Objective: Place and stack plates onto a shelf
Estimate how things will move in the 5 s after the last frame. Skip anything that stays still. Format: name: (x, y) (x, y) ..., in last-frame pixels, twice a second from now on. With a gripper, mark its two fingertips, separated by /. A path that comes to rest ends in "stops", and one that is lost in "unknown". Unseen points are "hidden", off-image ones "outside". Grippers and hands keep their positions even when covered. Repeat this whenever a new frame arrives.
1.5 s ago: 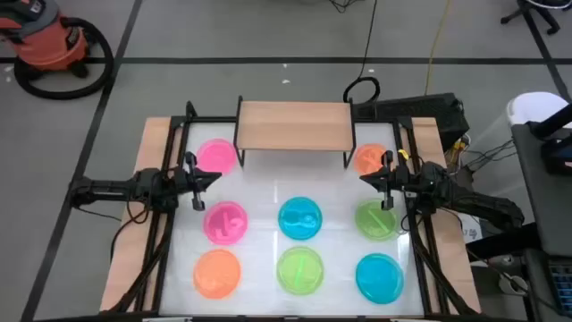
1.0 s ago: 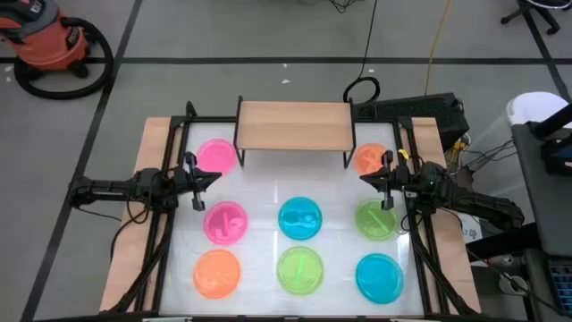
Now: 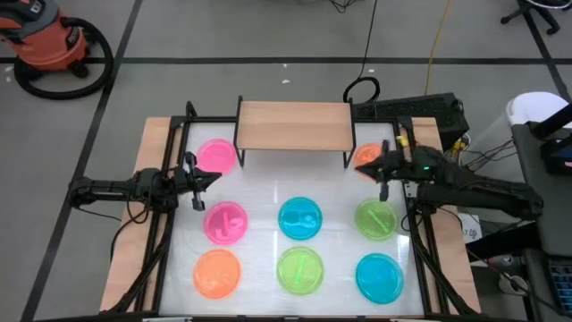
blue plate: (299, 218) (299, 218) (299, 218) (299, 218) (299, 218) (299, 216) (306, 207) stops
robot's right gripper: (351, 172)/(351, 172) (334, 204)/(334, 204) (326, 229)/(326, 228) (320, 232)/(316, 223) (316, 230)/(313, 223) (316, 227)/(315, 226) (313, 228)/(313, 228) (319, 228)/(318, 227) (321, 227)/(318, 219) stops

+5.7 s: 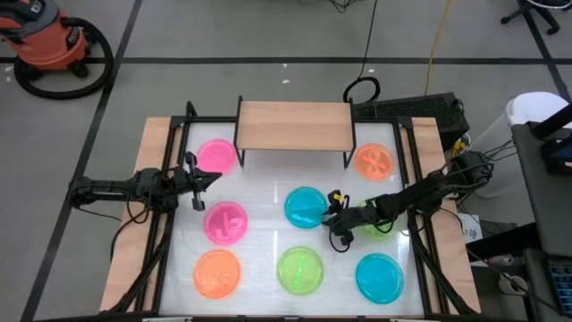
blue plate: (306, 207) (303, 206) (309, 204) (310, 198) (312, 172) (315, 139) (317, 130) stops
robot's right gripper: (321, 221)/(319, 215) (317, 221)/(316, 216) (316, 220)/(316, 220) (316, 223)/(316, 223) (316, 166)/(316, 166) (312, 148)/(312, 148) (314, 145)/(314, 145) (313, 147)/(314, 143) (314, 148)/(316, 140) (320, 166)/(321, 157) (325, 195)/(325, 185)

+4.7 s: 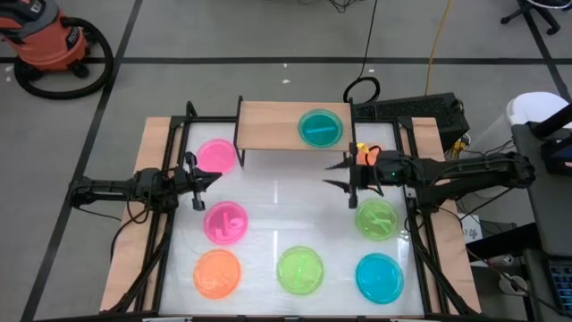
robot's left gripper: (222, 175)/(222, 175) (222, 175)/(222, 175) (222, 174)/(222, 175) (222, 174)/(222, 174) (220, 176)/(220, 177) (238, 191)/(238, 191) (280, 235)/(279, 238) (293, 251)/(287, 262) (286, 264)/(279, 274) (284, 270)/(278, 279) (284, 281)/(276, 288)
robot's right gripper: (323, 181)/(324, 172) (330, 195)/(330, 186) (343, 190)/(344, 180) stops

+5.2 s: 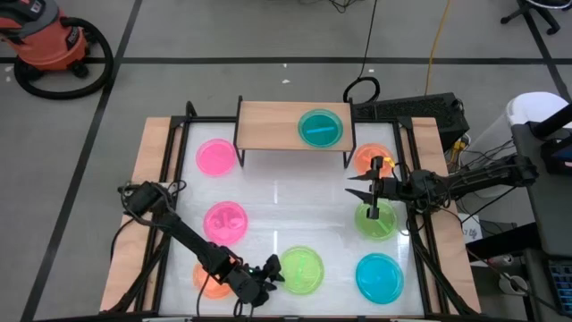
green plate: (300, 270) (300, 267) (301, 255) (305, 213) (310, 170) (316, 126) (323, 118) (316, 115) stops
robot's left gripper: (285, 280)/(277, 287) (283, 271)/(279, 275) (283, 276)/(283, 276) (291, 247)/(291, 247) (294, 179)/(294, 179) (302, 143)/(302, 143) (314, 133)/(313, 134) (310, 126)/(309, 134) (306, 118)/(306, 129) (309, 104)/(310, 113) (312, 111)/(313, 119)

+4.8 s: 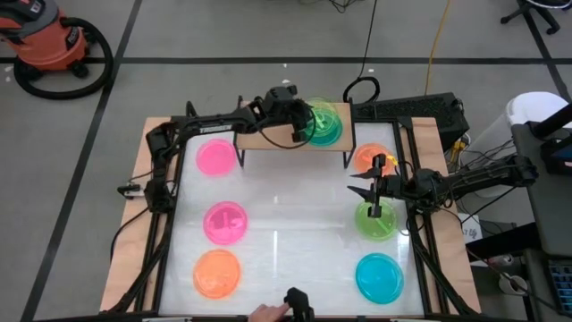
green plate: (316, 116) (317, 117) (317, 122) (318, 127) (319, 131) stops
robot's left gripper: (312, 107)/(313, 116) (315, 118)/(316, 127) (313, 127)/(314, 135) (317, 120)/(317, 129) (313, 119)/(314, 128) (313, 123)/(314, 131) (305, 103)/(306, 114) (289, 137)/(288, 148) (267, 160)/(267, 170) stops
robot's right gripper: (348, 185)/(349, 176) (348, 185)/(349, 176) (348, 185)/(349, 176) (348, 185)/(349, 176) (348, 185)/(349, 176) (348, 185)/(349, 176) (346, 183)/(348, 174) (347, 180)/(349, 172) (356, 180)/(361, 174) (362, 179)/(367, 174) (362, 177)/(367, 171)

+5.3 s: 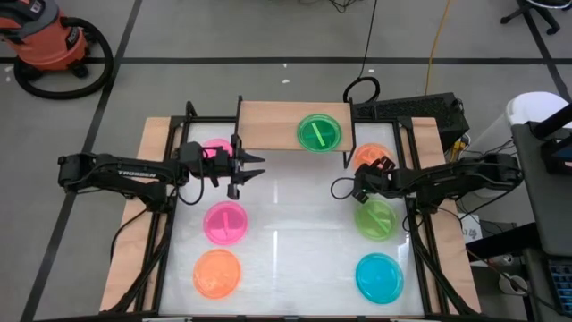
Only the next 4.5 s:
orange plate: (373, 161) (374, 160) (376, 158) (379, 145) (356, 140) (334, 135) (320, 133) stops
robot's left gripper: (265, 161)/(265, 171) (265, 161)/(265, 171) (265, 161)/(265, 171) (266, 161)/(265, 171) (265, 157)/(266, 167) (266, 159)/(266, 168) (266, 159)/(266, 169) (265, 163)/(264, 172) (242, 205)/(241, 214) (241, 229)/(241, 238)
robot's right gripper: (364, 176)/(367, 172) (366, 174)/(366, 174) (363, 172)/(363, 172) (367, 153)/(367, 153) (335, 140)/(335, 139) (315, 146)/(315, 146) (309, 149)/(310, 148) (315, 149)/(319, 140) (325, 172)/(328, 162) (327, 181)/(330, 171)

